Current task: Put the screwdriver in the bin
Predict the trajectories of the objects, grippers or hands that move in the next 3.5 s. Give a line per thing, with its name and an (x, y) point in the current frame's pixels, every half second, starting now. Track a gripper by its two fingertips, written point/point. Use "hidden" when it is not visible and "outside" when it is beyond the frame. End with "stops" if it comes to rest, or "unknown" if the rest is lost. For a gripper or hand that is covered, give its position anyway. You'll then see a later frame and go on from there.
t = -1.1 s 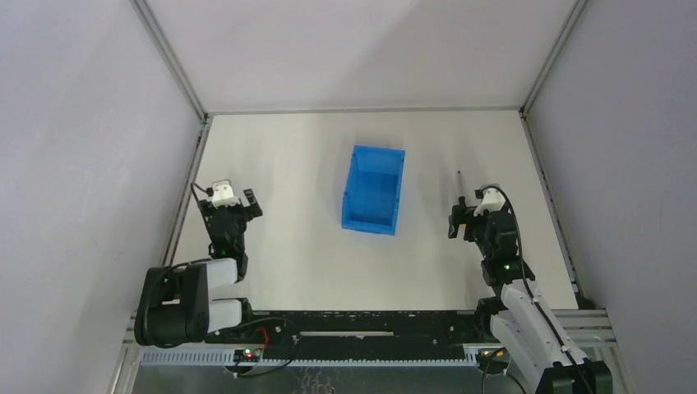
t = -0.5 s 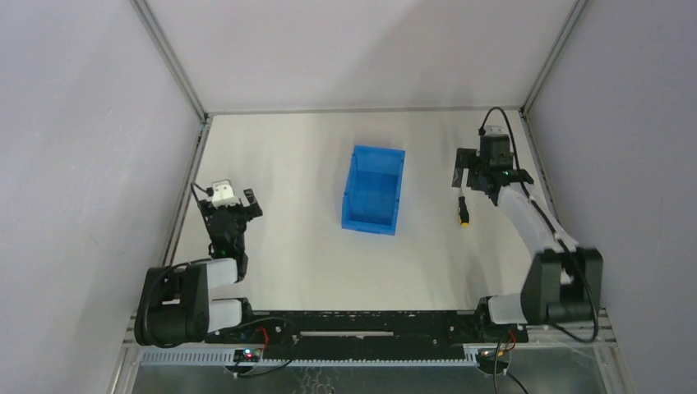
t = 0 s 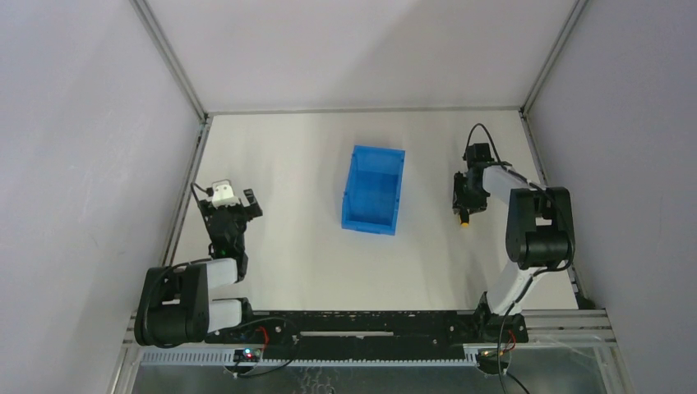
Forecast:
black and yellow screwdriver: (462, 199) (477, 171) (429, 149) (381, 167) (372, 190) (368, 196) stops
right gripper: (457, 209)/(467, 209) (471, 185)/(481, 186) (424, 167)/(434, 170) (377, 181)/(387, 183) (368, 199)/(380, 199) (365, 192)/(379, 193) (396, 170)/(412, 171) (439, 159)/(455, 160)

